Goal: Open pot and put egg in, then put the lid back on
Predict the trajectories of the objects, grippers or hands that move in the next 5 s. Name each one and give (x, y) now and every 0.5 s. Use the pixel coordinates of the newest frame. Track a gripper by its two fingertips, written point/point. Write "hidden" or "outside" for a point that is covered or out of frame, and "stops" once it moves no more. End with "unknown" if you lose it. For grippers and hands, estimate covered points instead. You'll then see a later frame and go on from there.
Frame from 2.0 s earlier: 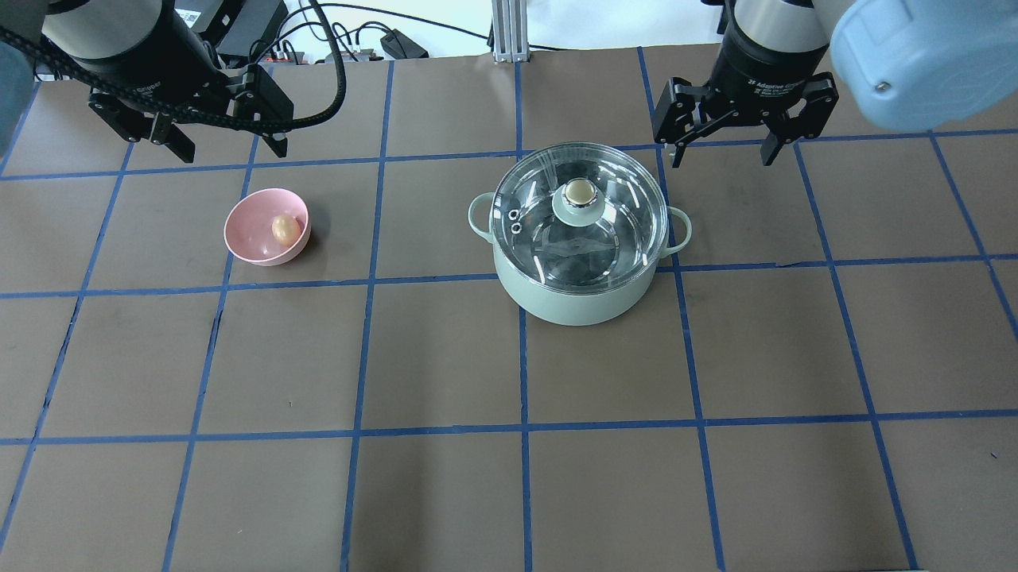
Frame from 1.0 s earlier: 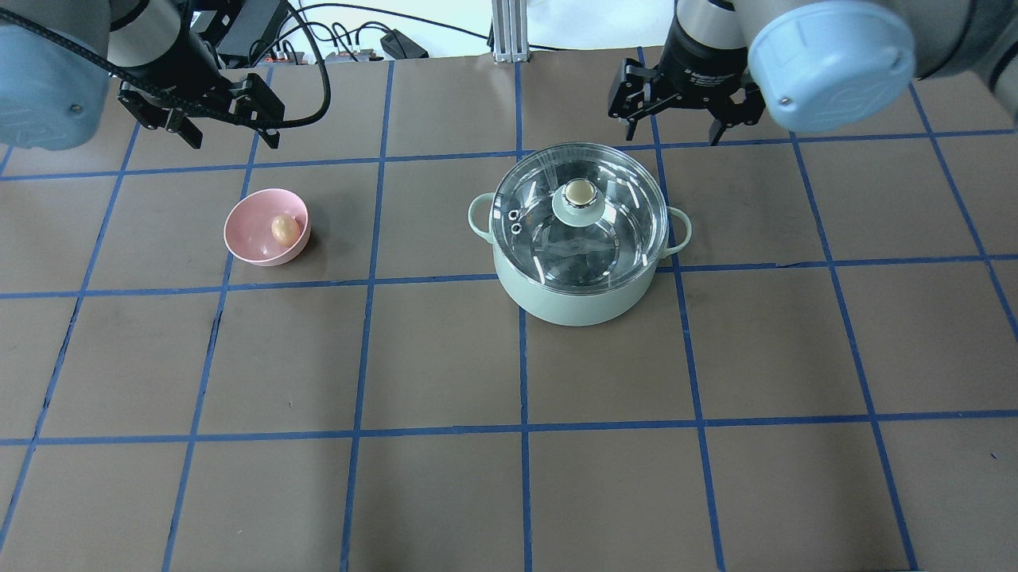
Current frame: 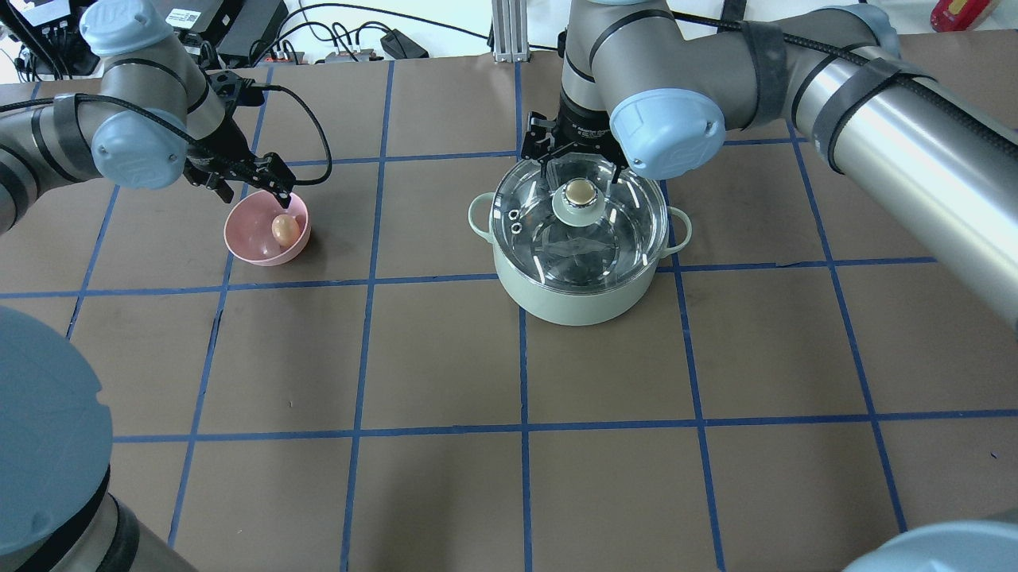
glass pot lid: (577, 218) (576, 217) (575, 217) (575, 216) (666, 197) (758, 179) (833, 173) (891, 178) stops
brown egg: (285, 229) (284, 229) (283, 231) (281, 232) (278, 233) (274, 235) (265, 224) (255, 202) (287, 178) (363, 151) (455, 150)
robot's left gripper: (233, 199)/(286, 203) (232, 214)/(285, 220) (236, 223)/(287, 228) (246, 236)/(295, 241) (252, 243)/(298, 247) (256, 240)/(295, 243) (261, 235)/(284, 237) (241, 209)/(266, 211) (257, 191)/(284, 193) (352, 162)/(381, 163) (450, 154)/(480, 152)
robot's right gripper: (544, 171)/(608, 178) (546, 185)/(608, 191) (559, 192)/(593, 195) (553, 187)/(586, 191) (599, 162)/(634, 165) (733, 143)/(770, 145) (829, 145)/(865, 146) (876, 154)/(911, 153) (878, 158)/(913, 158) stops

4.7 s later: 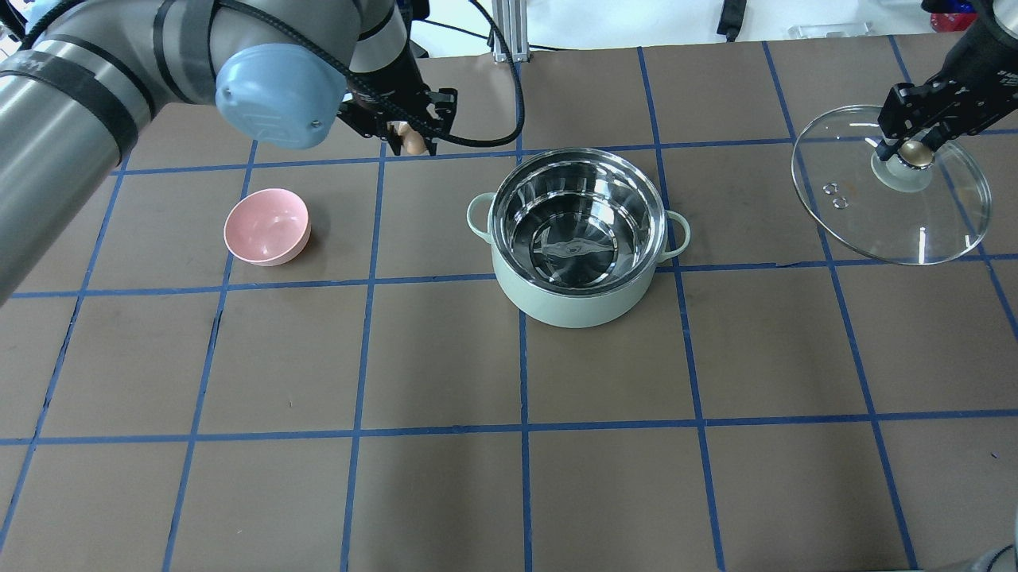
glass pot lid: (891, 184) (888, 187) (886, 189) (885, 189) (882, 192) (879, 195) (877, 197) (876, 195) (873, 191) (841, 182) (751, 180)
brown egg: (410, 140) (489, 158) (527, 178) (544, 200) (554, 214) (561, 223) (564, 228) (581, 233) (604, 236) (624, 235) (622, 234)
robot's left gripper: (398, 150)/(428, 150) (483, 164)/(513, 163) (518, 186)/(547, 185) (534, 210)/(562, 210) (545, 226)/(573, 226) (550, 233)/(577, 233) (552, 235)/(578, 235) (546, 237)/(600, 236) (541, 215)/(604, 215) (480, 167)/(549, 167) (340, 110)/(408, 106)
robot's right gripper: (876, 161)/(910, 161) (873, 163)/(907, 163) (871, 165)/(905, 165) (870, 166)/(903, 166) (867, 168)/(899, 169) (864, 172)/(896, 172) (862, 173)/(895, 173) (860, 174)/(892, 175) (862, 168)/(895, 168) (834, 158)/(869, 157) (710, 154)/(746, 148)

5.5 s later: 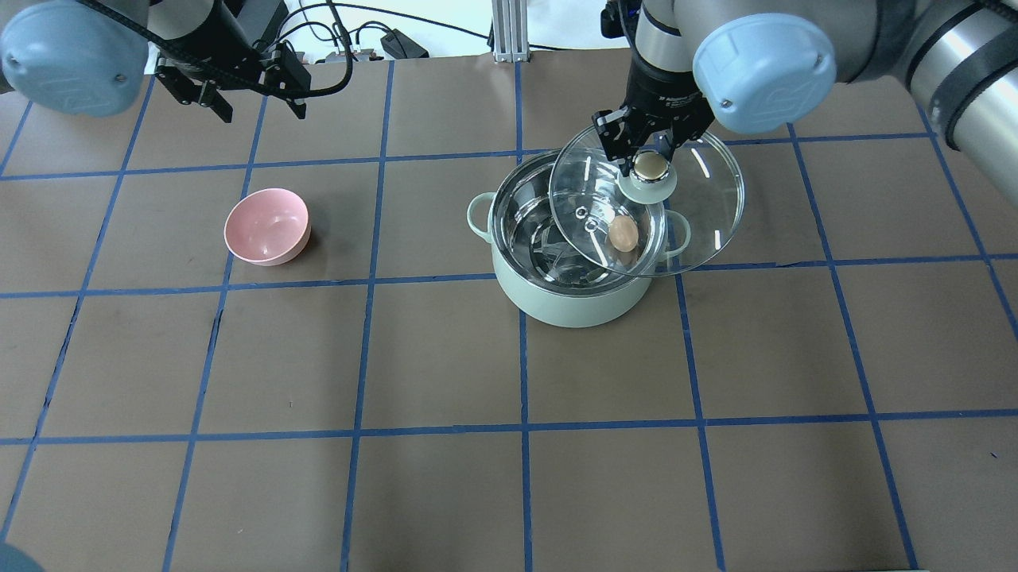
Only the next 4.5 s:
glass pot lid: (646, 200) (590, 215) (586, 216) (581, 218) stops
robot's left gripper: (235, 118)/(302, 113) (198, 154)/(276, 148) (228, 170)/(312, 166) stops
robot's right gripper: (625, 171)/(660, 164) (571, 190)/(604, 183) (559, 192)/(591, 184) (558, 196)/(589, 189) (557, 198)/(588, 190) (557, 199)/(588, 191) (556, 198)/(590, 190) (562, 175)/(626, 161) (724, 114)/(803, 110) (803, 101)/(888, 104)

